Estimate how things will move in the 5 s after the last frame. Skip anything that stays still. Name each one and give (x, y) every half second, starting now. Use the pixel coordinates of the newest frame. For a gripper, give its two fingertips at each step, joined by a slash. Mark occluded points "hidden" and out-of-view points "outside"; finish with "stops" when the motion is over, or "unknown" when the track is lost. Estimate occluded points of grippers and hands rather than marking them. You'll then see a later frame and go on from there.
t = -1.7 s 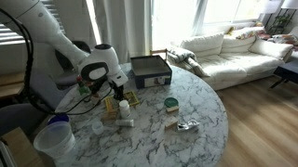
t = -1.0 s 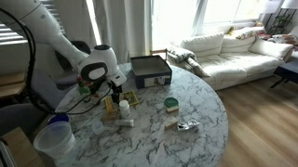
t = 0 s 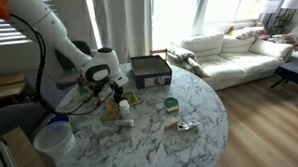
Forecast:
small wooden block: (122, 110) (122, 110) (123, 110) (123, 110) (123, 110) (123, 110) (123, 110) (123, 110) (124, 110) (125, 105) (126, 92)
gripper: (120, 104)/(122, 94) (122, 104)/(124, 95) (123, 105)/(124, 96) (124, 108)/(124, 99) (124, 109)/(123, 99) (123, 109)/(122, 100) (126, 109)/(125, 99) (126, 110)/(125, 100) (127, 110)/(125, 101) (127, 107)/(125, 99) (127, 92)/(126, 85)

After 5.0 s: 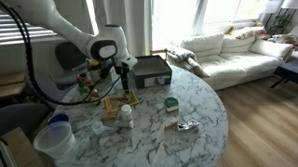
small wooden block: (126, 92) (110, 79) (95, 76) (89, 78) (89, 79) stops
gripper: (127, 92)/(126, 85) (110, 80)/(112, 74) (93, 80)/(97, 74) (87, 82)/(92, 75) (87, 85)/(92, 77) stops

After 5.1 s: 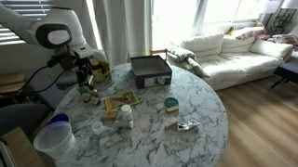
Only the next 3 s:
gripper: (88, 85)/(91, 77) (87, 85)/(91, 76) (88, 85)/(92, 76) (91, 79)/(95, 70) (92, 69)/(91, 61) (91, 60)/(83, 52) (85, 49)/(71, 42)

